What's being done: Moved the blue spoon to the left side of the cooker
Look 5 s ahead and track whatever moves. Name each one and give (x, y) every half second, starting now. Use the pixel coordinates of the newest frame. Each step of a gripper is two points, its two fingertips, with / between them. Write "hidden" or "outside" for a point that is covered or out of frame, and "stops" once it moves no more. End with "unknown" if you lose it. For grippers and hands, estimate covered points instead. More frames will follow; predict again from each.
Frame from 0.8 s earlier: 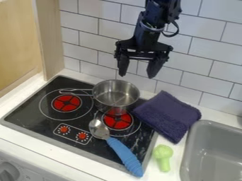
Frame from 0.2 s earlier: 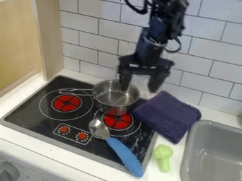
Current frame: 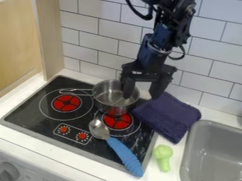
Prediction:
blue-handled spoon: (117, 147) (117, 147) (117, 147) (117, 147) (117, 147) (123, 146) (127, 145) (122, 145) (106, 144) (60, 104) (36, 87)
black robot gripper: (126, 99)/(154, 99) (123, 112)/(155, 110) (119, 128)/(153, 121) (113, 148)/(147, 133) (113, 161)/(146, 143) (119, 158)/(141, 146) (123, 156)/(138, 147) (118, 156)/(134, 147) (101, 156)/(119, 148) (51, 115)/(69, 110) (25, 94)/(44, 94)

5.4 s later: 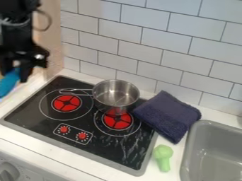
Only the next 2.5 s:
blue-handled spoon: (17, 74) (23, 83) (29, 92) (33, 97) (36, 99) (37, 99)
black robot gripper: (5, 77)/(23, 82) (12, 87)/(28, 93) (19, 97)/(32, 103) (23, 101)/(37, 108) (25, 102)/(42, 108) (15, 101)/(43, 108)

